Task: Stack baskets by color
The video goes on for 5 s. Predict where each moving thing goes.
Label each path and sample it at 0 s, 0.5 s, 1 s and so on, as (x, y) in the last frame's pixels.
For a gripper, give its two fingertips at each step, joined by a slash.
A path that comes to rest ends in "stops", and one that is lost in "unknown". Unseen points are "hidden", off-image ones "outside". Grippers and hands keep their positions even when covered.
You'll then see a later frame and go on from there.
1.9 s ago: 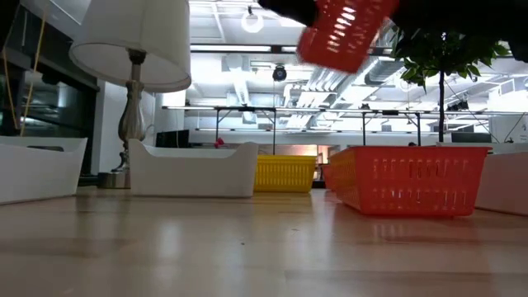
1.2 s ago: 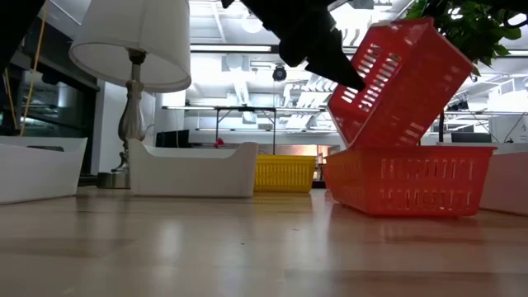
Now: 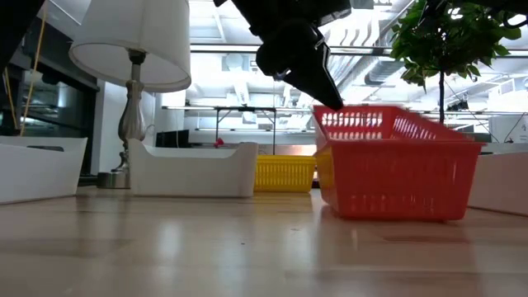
red plastic basket: (394, 156) (395, 157) (396, 157) (398, 161) (400, 170) stops
robot's left gripper: (340, 105)/(339, 108) (342, 83)/(340, 86) (369, 74)/(369, 74) (364, 103)/(364, 103) (358, 101)/(358, 101) outside outside stops

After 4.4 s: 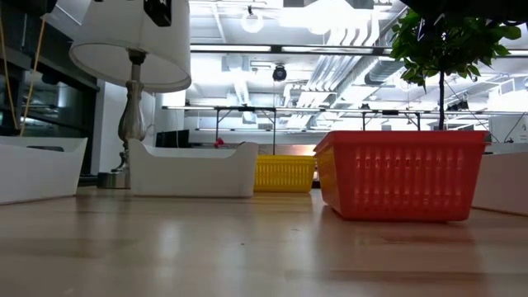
robot's left gripper: outside outside outside outside outside outside outside (188, 11)/(188, 11) (193, 20)/(193, 20) stops
robot's right gripper: outside outside outside outside outside (367, 24)/(367, 25) (362, 109)/(364, 110) (378, 154)/(378, 149) (376, 173)/(368, 163) (367, 179)/(366, 177) (352, 98)/(352, 98)

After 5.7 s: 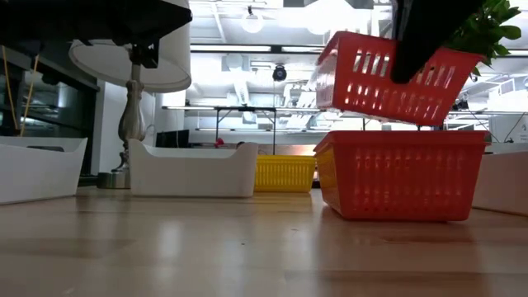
red plastic basket: (394, 80) (397, 97) (400, 102) (400, 109) (402, 134) (402, 157) stops
robot's left gripper: (192, 15)/(192, 15) (191, 13)/(191, 13) (191, 13)/(191, 13) (191, 13)/(191, 13) (191, 14)/(191, 14) (191, 16)/(191, 16) (191, 16)/(191, 16) (183, 5)/(183, 5) (192, 4)/outside (76, 78)/(75, 63) (45, 142)/(58, 139)
robot's right gripper: (397, 83)/(397, 83) (399, 100)/(399, 100) (414, 104)/(414, 104) (402, 106)/(402, 106) (412, 96)/(391, 97) (401, 54)/(382, 55) (431, 90)/(425, 91) (347, 52)/(348, 58) (333, 60)/(336, 65) stops

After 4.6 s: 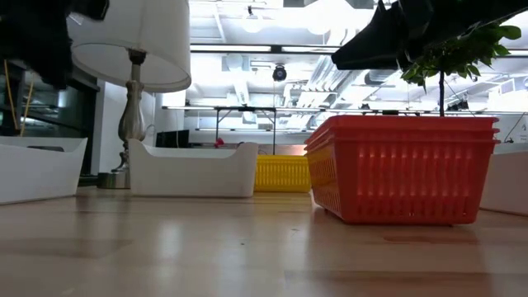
white plastic bin: (29, 170) (29, 170) (29, 170) (63, 155) (120, 130) (178, 106) (197, 108) (191, 130) (193, 140) (197, 146) (198, 155)
robot's left gripper: (66, 93)/(71, 80) (41, 150)/(54, 149) (40, 179)/(55, 179) (23, 173)/(23, 173) outside (188, 79)/(188, 79) (205, 108)/(205, 108) (199, 137)/(199, 137) (197, 141)/(197, 141) (204, 140)/(203, 140) (202, 118)/(195, 120)

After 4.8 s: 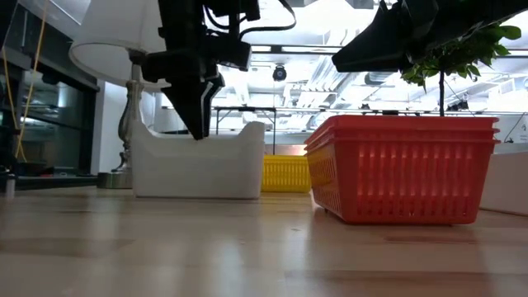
white plastic bin: (510, 180) (510, 180) (510, 180) (510, 180) (510, 179) (510, 178) (508, 174) (425, 78) (295, 48) (231, 52) (204, 66)
robot's left gripper: (207, 136)/(201, 139) (227, 53)/(226, 46) outside outside outside outside outside outside outside outside outside
robot's right gripper: (333, 61)/(336, 67) (331, 57)/(335, 64) (335, 42)/(340, 53) (462, 120)/(473, 121) (467, 161)/(480, 156) (485, 181)/(496, 173) (493, 187)/(495, 185) (401, 78)/(401, 78) (265, 40)/(265, 40) (205, 33)/(205, 33) (181, 54)/(181, 54)

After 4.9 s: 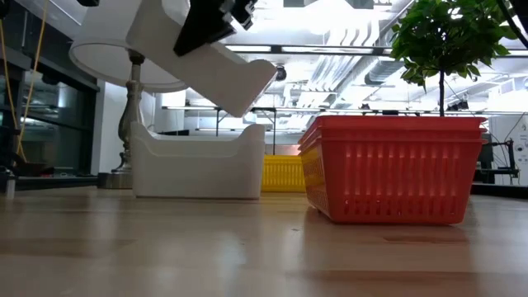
white plastic bin: (198, 156) (212, 155) (225, 155) (236, 155) (246, 155) stops
white plastic bin: (198, 172) (212, 172) (225, 172) (236, 172) (246, 172) stops
white plastic bin: (200, 63) (219, 81) (236, 97) (244, 106) (252, 115) (251, 128) (250, 138) stops
robot's left gripper: outside outside outside outside outside outside outside outside (196, 2)/outside (187, 41)/(187, 41) (154, 63)/(154, 63)
robot's right gripper: (180, 50)/(180, 50) (193, 79)/(193, 79) (223, 99)/(223, 99) (232, 105)/(232, 105) (242, 116)/(242, 116) (243, 116)/(244, 116) (269, 88)/(270, 89) (317, 83)/(315, 86) (324, 54)/(324, 54) (322, 56)/(322, 56) (321, 57)/(321, 58)

